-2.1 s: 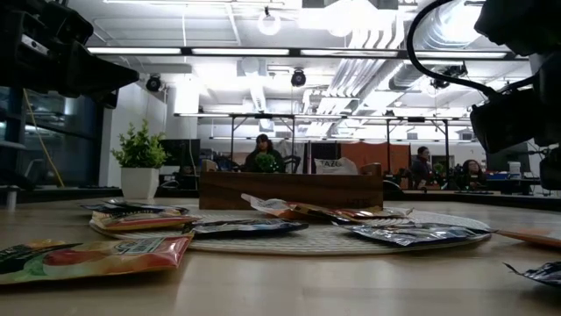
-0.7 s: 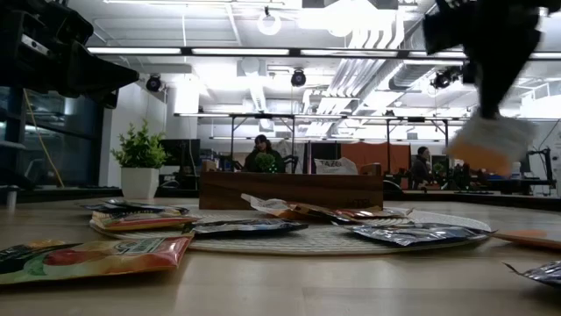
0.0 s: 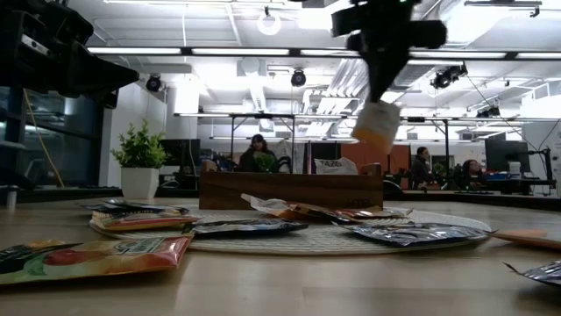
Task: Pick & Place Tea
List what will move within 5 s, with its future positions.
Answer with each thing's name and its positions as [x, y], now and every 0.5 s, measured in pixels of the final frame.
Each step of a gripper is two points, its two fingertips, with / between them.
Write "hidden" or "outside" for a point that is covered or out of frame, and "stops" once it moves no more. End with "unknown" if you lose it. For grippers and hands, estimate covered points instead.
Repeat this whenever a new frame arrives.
white and orange tea packet: [377, 126] [348, 135] [343, 148] [343, 166] [343, 171] [343, 175] [344, 182] stops
robot's right gripper: [372, 104]/[372, 104] [342, 113]/[342, 113] [336, 126]/[336, 126] [338, 145]/[338, 145] [336, 149]/[336, 149] [336, 150]/[333, 149] [335, 128]/[329, 124] [400, 83]/[396, 85] [500, 91]/[494, 102] outside outside

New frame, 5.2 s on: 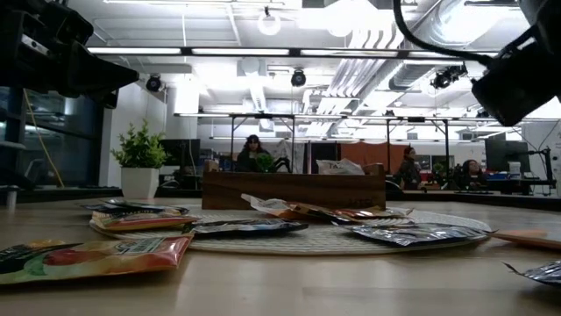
white and orange tea packet: [541, 238] [541, 238] [541, 238] [541, 238] [538, 238] [548, 228] [532, 197] [509, 138] [453, 114] [380, 114] [347, 111]
robot's right gripper: outside outside outside outside outside outside outside [545, 116]/[545, 116] [487, 83]/[487, 83] [389, 101]/[389, 101] [374, 94]/[374, 94]

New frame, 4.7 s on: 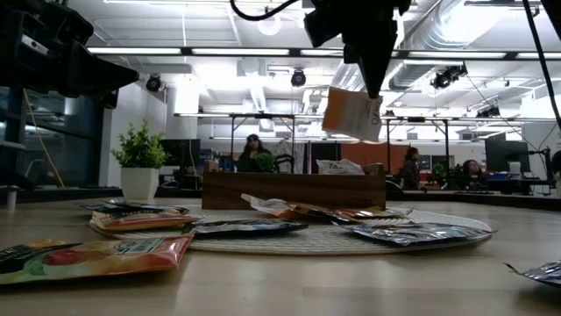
white and orange tea packet: [352, 114] [350, 106] [358, 92] [358, 54] [400, 105] [372, 111] [352, 101] [349, 104] [339, 127] [335, 140] [335, 154]
robot's right gripper: [379, 98]/[379, 98] [363, 80]/[363, 80] [373, 66]/[373, 66] [388, 10]/[388, 10] [436, 95]/[436, 95] [384, 89]/[384, 89] [379, 86]/[379, 86] [375, 92]/[375, 92] [357, 116]/[357, 116] [356, 133]/[356, 133] [355, 145]/[355, 145]

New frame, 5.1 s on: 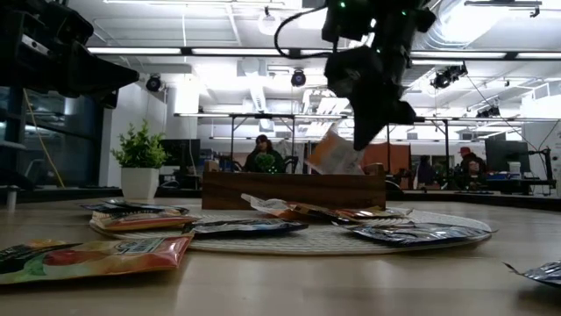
white and orange tea packet: [335, 157] [337, 163] [340, 169] [342, 172] [343, 173] [343, 174] [344, 175] [343, 173] [339, 163] [337, 170] [344, 179]
robot's right gripper: [356, 151]/[356, 151] [355, 157]/[355, 157] [354, 157]/[361, 160] [349, 128]/[357, 134] [342, 134]/[346, 138] [345, 151]/[349, 154] [342, 151]/[343, 152] [341, 150]/[341, 150] [339, 136]/[339, 136] [339, 147]/[339, 147] [353, 156]/[353, 156]

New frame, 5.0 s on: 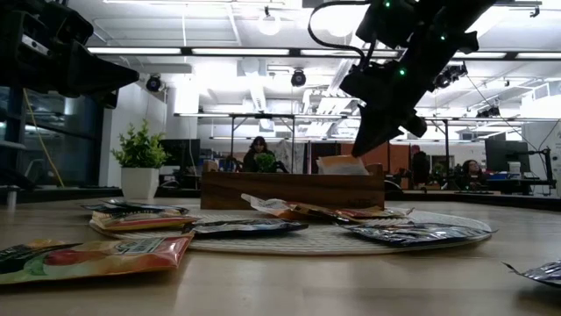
white and orange tea packet: [277, 208] [277, 208] [277, 208] [277, 208] [277, 208] [277, 208] [277, 208] [279, 209] [281, 211] [287, 197] [274, 125]
red and yellow tea packet: [326, 213] [326, 213] [326, 213] [326, 213] [326, 213] [326, 213] [326, 213] [329, 212] [333, 211] [339, 221] [339, 221]
shiny foil tea packet: [414, 233] [414, 233] [414, 233] [414, 233] [414, 233] [414, 233] [414, 233] [414, 233] [414, 233] [432, 234] [432, 234]
robot's right gripper: [353, 156]/[353, 156] [354, 149]/[355, 149] [351, 132]/[360, 138] [314, 78]/[315, 98] [255, 120]/[267, 138] [243, 157]/[254, 162] [238, 183]/[254, 183] [241, 197]/[258, 194] [244, 209]/[259, 206] [252, 210]/[252, 210] [248, 132]/[248, 132]

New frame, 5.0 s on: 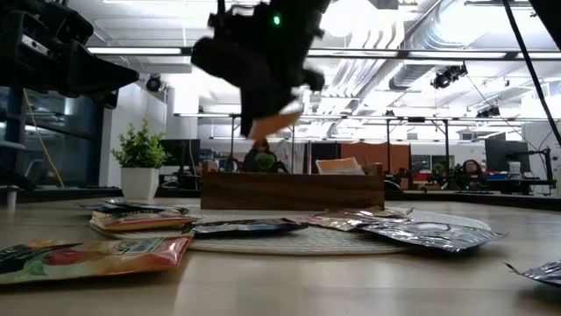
white and orange tea packet: [274, 125] [302, 110] [337, 130] [344, 145] [341, 159] [341, 160] [342, 160] [341, 161] [338, 163] stops
robot's right gripper: [248, 132]/[248, 132] [288, 118]/[288, 118] [324, 136]/[324, 136] [323, 157]/[323, 157] [320, 158]/[320, 158] [321, 166]/[321, 166] [316, 154]/[316, 154] [315, 158]/[315, 157] [312, 156]/[320, 155] stops

